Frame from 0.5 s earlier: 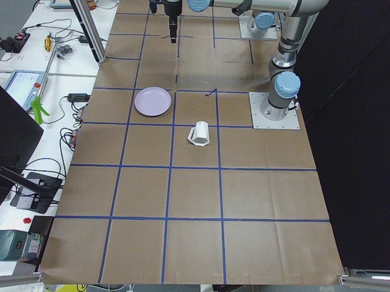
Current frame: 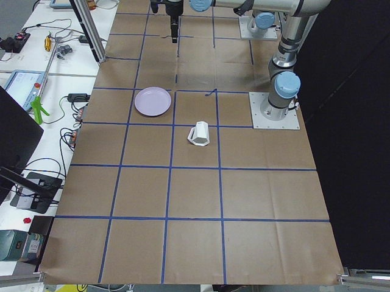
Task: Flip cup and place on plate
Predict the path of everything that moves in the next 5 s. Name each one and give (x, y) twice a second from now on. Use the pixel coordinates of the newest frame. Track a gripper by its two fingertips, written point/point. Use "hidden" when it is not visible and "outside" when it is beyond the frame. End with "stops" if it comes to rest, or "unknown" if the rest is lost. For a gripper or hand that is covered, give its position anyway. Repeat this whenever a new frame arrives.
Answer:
white faceted cup: (199, 134) (199, 134) (199, 134) (199, 134) (199, 134) (199, 134) (199, 134) (199, 134) (199, 133) (199, 131) (198, 122)
black robot gripper: (175, 43)/(175, 39) (180, 66)/(180, 61) (184, 89)/(184, 84) (191, 115)/(191, 110) (197, 137)/(198, 133) (201, 135)/(200, 136) (204, 132)/(203, 140) (204, 132)/(203, 139) (203, 132)/(203, 137) (202, 130)/(202, 133) (201, 121)/(201, 124)

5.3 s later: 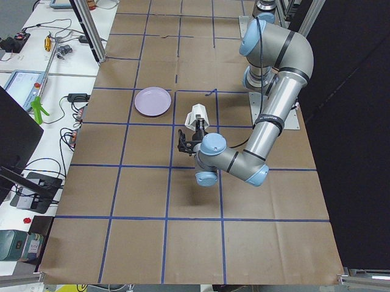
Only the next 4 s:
white faceted cup: (197, 117) (182, 98) (166, 78) (150, 71) (143, 79) (146, 89) (149, 92) (151, 95) (151, 95)
black robot gripper: (200, 117)/(200, 120) (183, 95)/(183, 96) (165, 74)/(165, 72) (150, 65)/(150, 62) (145, 72)/(145, 69) (147, 81)/(147, 78) (148, 85)/(148, 80) (152, 82)/(151, 76) (158, 70)/(157, 65)

